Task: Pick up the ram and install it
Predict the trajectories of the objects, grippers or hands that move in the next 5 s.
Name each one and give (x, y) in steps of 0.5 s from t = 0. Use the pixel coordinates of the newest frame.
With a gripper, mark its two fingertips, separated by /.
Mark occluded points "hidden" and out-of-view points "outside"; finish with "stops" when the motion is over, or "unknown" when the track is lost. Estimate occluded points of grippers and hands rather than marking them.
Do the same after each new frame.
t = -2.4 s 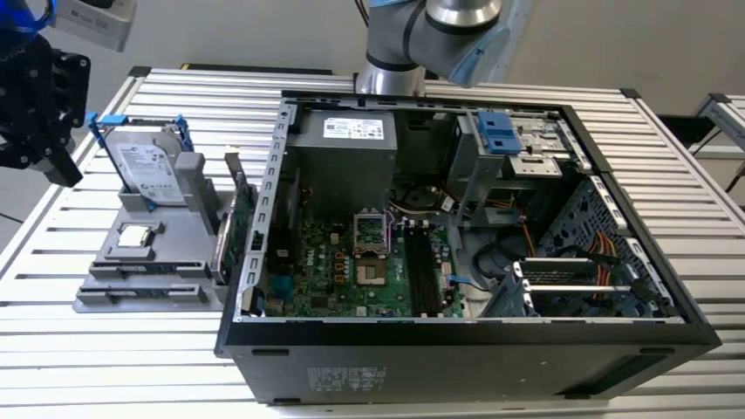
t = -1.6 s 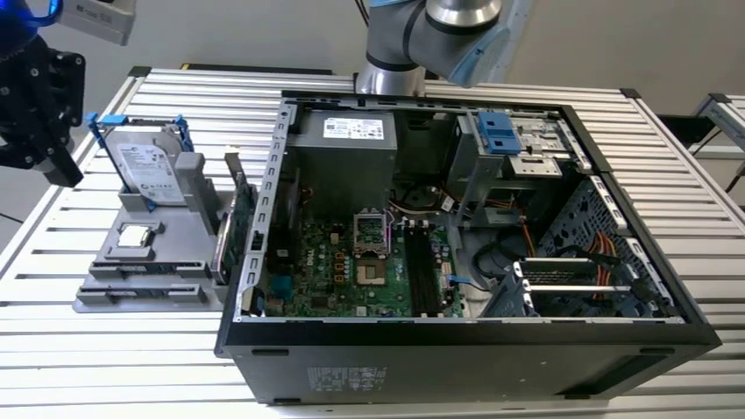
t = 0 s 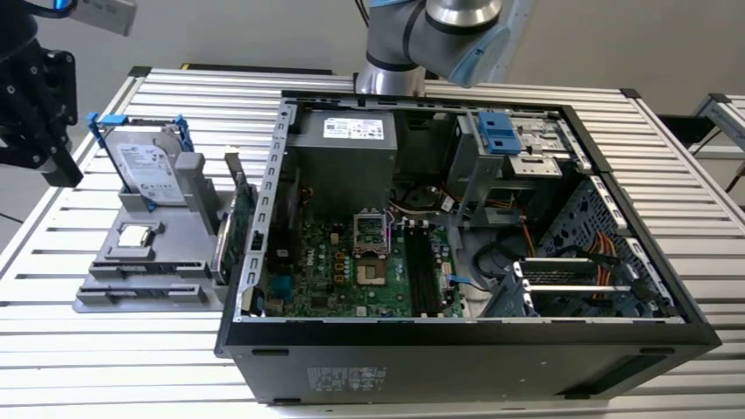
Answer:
gripper: (70, 181)/(70, 181) (70, 181)/(70, 181) (70, 182)/(70, 182) (70, 182)/(70, 182) (70, 182)/(70, 182) (70, 182)/(70, 182) (80, 139)/(41, 209) stops

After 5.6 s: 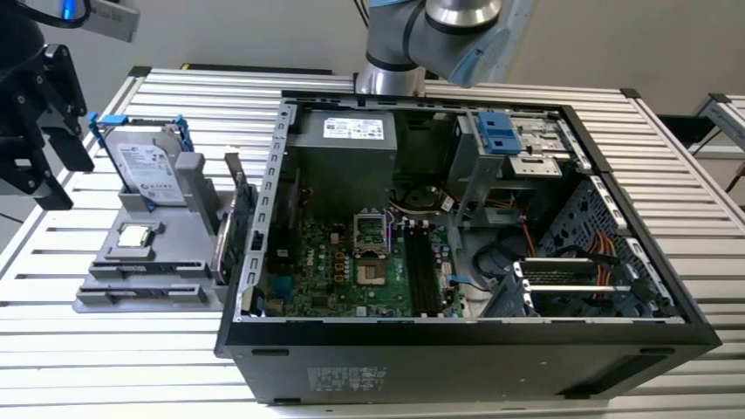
gripper: (85, 146)/(46, 216) (86, 147)/(47, 217) (87, 149)/(48, 219) (88, 151)/(50, 221) (90, 154)/(51, 223) (91, 156)/(52, 225) (92, 158)/(54, 227) (93, 159)/(55, 228) (94, 161)/(57, 230) stops

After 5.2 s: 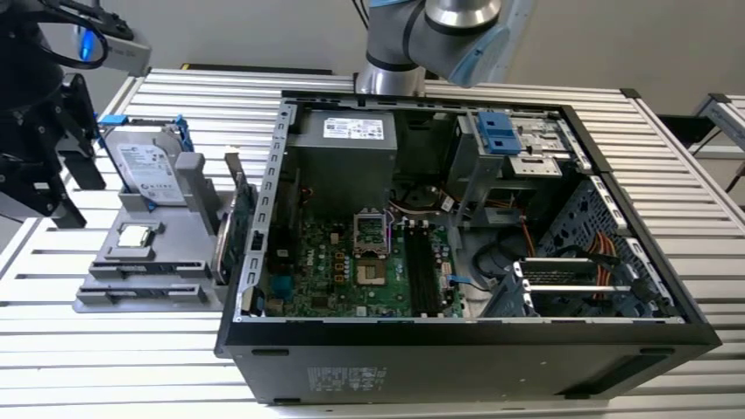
gripper: (97, 166)/(61, 235) (98, 168)/(63, 237) (100, 170)/(65, 239) (102, 173)/(68, 241) (104, 175)/(70, 243) (105, 176)/(71, 244) (106, 178)/(73, 246) (107, 180)/(74, 248) (108, 182)/(75, 250) stops

